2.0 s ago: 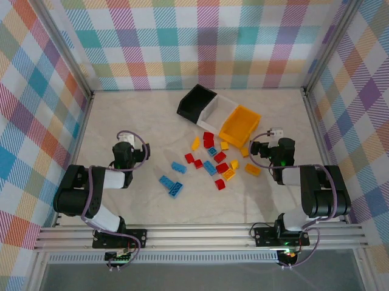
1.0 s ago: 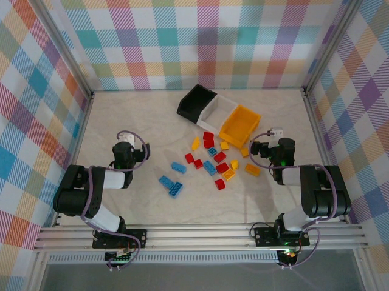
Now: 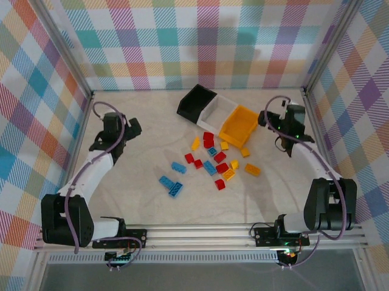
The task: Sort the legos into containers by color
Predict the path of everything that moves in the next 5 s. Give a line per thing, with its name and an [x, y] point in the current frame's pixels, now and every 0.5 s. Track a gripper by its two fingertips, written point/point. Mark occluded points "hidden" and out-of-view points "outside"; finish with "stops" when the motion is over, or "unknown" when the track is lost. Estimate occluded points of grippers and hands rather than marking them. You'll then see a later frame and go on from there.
long orange brick: [253, 170] [253, 170] [253, 170] [253, 170] [253, 170] [253, 170] [252, 169] [252, 168] [252, 168] [253, 167] [255, 155]
robot's left gripper: [112, 133]/[132, 124] [123, 145]/[142, 133] [136, 163]/[154, 153] [142, 173]/[160, 164] [143, 173]/[161, 164] [145, 171]/[163, 161] [146, 169]/[164, 159] [148, 168]/[165, 157] stops
robot's right gripper: [264, 115]/[284, 121] [254, 120]/[271, 132] [235, 152]/[253, 161] [244, 171]/[262, 180] [245, 170]/[262, 179] [242, 165]/[258, 174] [243, 164]/[258, 172] [243, 164]/[257, 172] [244, 166]/[257, 173] [246, 166]/[258, 172] [249, 159]/[261, 165]

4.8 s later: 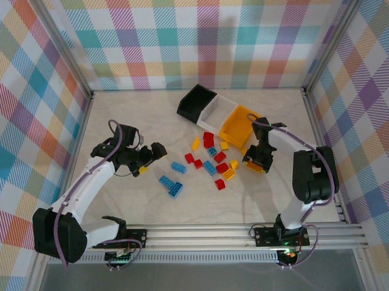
long orange brick: [255, 166] [254, 139] [246, 126] [242, 129] [242, 131] hidden hidden hidden hidden [242, 131] [242, 131]
small rounded yellow brick: [234, 164] [234, 164] [234, 164] [234, 164] [234, 164] [234, 164] [234, 164] [236, 163] [238, 153] [239, 129] [235, 126]
robot's left gripper: [148, 168]/[165, 155] [151, 165]/[167, 153] [153, 166]/[170, 155] [149, 168]/[166, 156] [153, 169]/[170, 157] [170, 168]/[188, 159] [165, 170]/[184, 162] [162, 172]/[181, 164] [157, 174]/[178, 167] [154, 181]/[174, 175] [154, 190]/[171, 180]
robot's right gripper: [248, 164]/[260, 170] [247, 138]/[259, 144] [237, 122]/[248, 128] [232, 118]/[246, 125] [238, 133]/[253, 140] [231, 166]/[244, 167] [231, 163]/[242, 163] [232, 162]/[239, 162] [231, 143]/[238, 143] [235, 119]/[242, 121] [233, 120]/[244, 122]

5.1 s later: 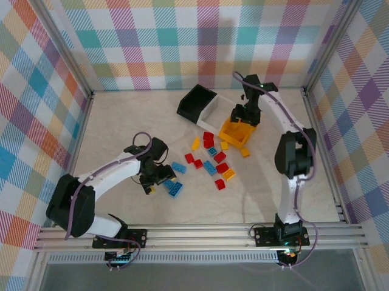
black bin: [196, 104] [196, 104] [196, 104] [196, 104] [196, 104] [196, 104] [196, 104] [196, 104] [183, 119] [172, 127] [169, 124]
white bin: [217, 114] [217, 114] [217, 114] [217, 114] [217, 114] [217, 114] [217, 114] [217, 114] [208, 125] [199, 128] [195, 125]
orange bin: [239, 126] [239, 126] [239, 126] [239, 126] [239, 126] [239, 126] [239, 126] [239, 126] [233, 131] [226, 130] [222, 126]
long orange brick: [242, 131] hidden hidden [242, 131] [242, 131] [242, 131] [242, 131] [242, 131] [236, 137] [230, 137] [225, 133]
small rounded yellow brick: [235, 126] [235, 126] [235, 126] [235, 126] [235, 126] [235, 126] [235, 126] [235, 126] [227, 131] [219, 131] [215, 127]
long blue brick: [167, 182] [167, 182] [164, 185] [182, 157] [207, 123] [221, 112] [221, 112] [221, 112] [208, 121] [198, 124] [194, 120]
long blue brick: [179, 167] [179, 167] [179, 167] [185, 163] stops
small square yellow brick: [224, 145] [224, 145] [224, 145] [224, 145] [224, 145] [224, 145] [224, 145] [224, 145] [222, 151] [221, 154] [221, 154]
curved yellow brick: [196, 144] [196, 144] [196, 144] [196, 144] [196, 144] [196, 144] [196, 144] [196, 144] [195, 151] [194, 156] [194, 156]
red brick: [208, 136] [208, 136] [208, 136] [208, 136] [208, 136] [208, 136] [208, 136] [208, 136] [202, 146] [198, 151] [198, 150]
red brick: [208, 144] [208, 144] [208, 144] [208, 144] [208, 144] [208, 144] [208, 144] [208, 144] [207, 151] [205, 155] [205, 155]
small square blue brick: [212, 152] [212, 152] [212, 152] [212, 152] [212, 152] [212, 152] [212, 152] [212, 152] [212, 156] stops
robot's left gripper: [155, 189]/[171, 180] [156, 188]/[170, 179] [159, 187]/[166, 182] [175, 153]/[182, 149] [203, 113]/[209, 109] [214, 118]/[224, 109] [197, 130]/[211, 123] [169, 153]/[185, 144] [165, 157]/[180, 148] [157, 160]/[173, 152] [153, 162]/[168, 152]
robot's right gripper: [234, 123]/[245, 125] [235, 145]/[246, 148] [231, 147]/[243, 151] [231, 150]/[242, 154] [234, 146]/[245, 151] [240, 141]/[252, 148] [246, 130]/[256, 135] [248, 130]/[255, 133] [244, 131]/[247, 132] [236, 131]/[238, 131] [224, 119]/[232, 121]

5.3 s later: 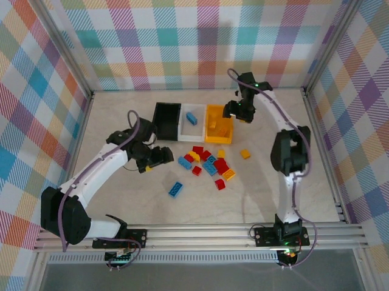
long blue brick: [176, 189] [176, 189] [173, 189] [180, 174] [187, 155] [191, 141] [194, 129] stops
small square orange brick: [245, 154] [245, 154] [245, 154] [245, 154] [245, 154] [245, 154] [245, 154] [245, 154] [246, 154] [248, 155] [244, 134]
robot's left gripper: [153, 167]/[170, 161] [165, 184]/[182, 186] [169, 188]/[183, 191] [173, 185]/[179, 186] [191, 121]/[197, 121] [191, 127]/[201, 126] [190, 126]/[203, 124] [179, 130]/[195, 127] [170, 147]/[186, 143] [166, 152]/[183, 147] [161, 161]/[179, 156]
robot's right gripper: [226, 118]/[239, 121] [231, 147]/[245, 152] [231, 150]/[245, 155] [231, 149]/[245, 155] [233, 155]/[247, 161] [240, 163]/[256, 168] [237, 151]/[252, 153] [238, 152]/[251, 152] [241, 154]/[250, 153] [244, 156]/[250, 156] [241, 135]/[247, 136]

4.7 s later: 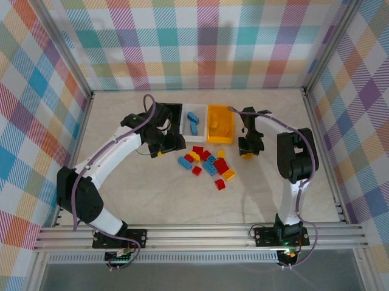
long blue brick: [185, 163] [185, 163] [185, 163] [185, 163] [184, 164] [181, 167] [173, 159] [191, 127] [199, 124] stops
small square orange brick: [248, 155] [241, 121] [221, 123] [216, 130] [215, 133] stops
robot's left gripper: [165, 153]/[181, 148] [161, 169]/[178, 164] [164, 173]/[180, 168] [175, 167]/[189, 162] [179, 166]/[189, 162] [181, 165]/[185, 164] [171, 158]/[175, 157] [190, 121]/[194, 119] [188, 124]/[198, 120] [181, 125]/[193, 120] [177, 135]/[189, 129]
robot's right gripper: [244, 155]/[250, 155] [235, 120]/[241, 121] [220, 121]/[227, 123] [221, 124]/[231, 127] [226, 135]/[236, 138] [225, 138]/[235, 141] [225, 152]/[234, 156] [221, 167]/[231, 169] [223, 170]/[235, 172] [224, 173]/[238, 171] [223, 175]/[235, 172]

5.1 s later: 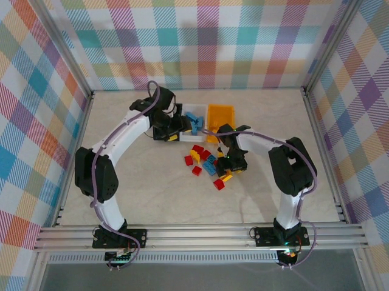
medium orange brick: [226, 175] [231, 176] [227, 158] [223, 141] [220, 127] [220, 128] hidden hidden hidden hidden [221, 130]
medium red brick: hidden [223, 167] [223, 167] [223, 167] [223, 167] [223, 167] [223, 167] [224, 168] [220, 156] [216, 142] [195, 123]
robot's left gripper: [176, 136]/[188, 130] [173, 142]/[186, 136] [170, 146]/[183, 140] [165, 160]/[179, 155] [165, 167]/[179, 162] [171, 168]/[185, 163] [171, 170]/[185, 164] [170, 170]/[184, 165] [170, 170]/[184, 165] [167, 168]/[182, 163] [151, 163]/[165, 155]
robot's right gripper: [222, 176]/[235, 173] [226, 176]/[232, 175] [227, 169]/[231, 169] [218, 121]/[223, 121] [214, 120]/[224, 121] [223, 158]/[238, 158] [219, 172]/[233, 171] [218, 168]/[230, 167] [221, 168]/[230, 167] [222, 156]/[231, 155] [189, 122]/[197, 124]

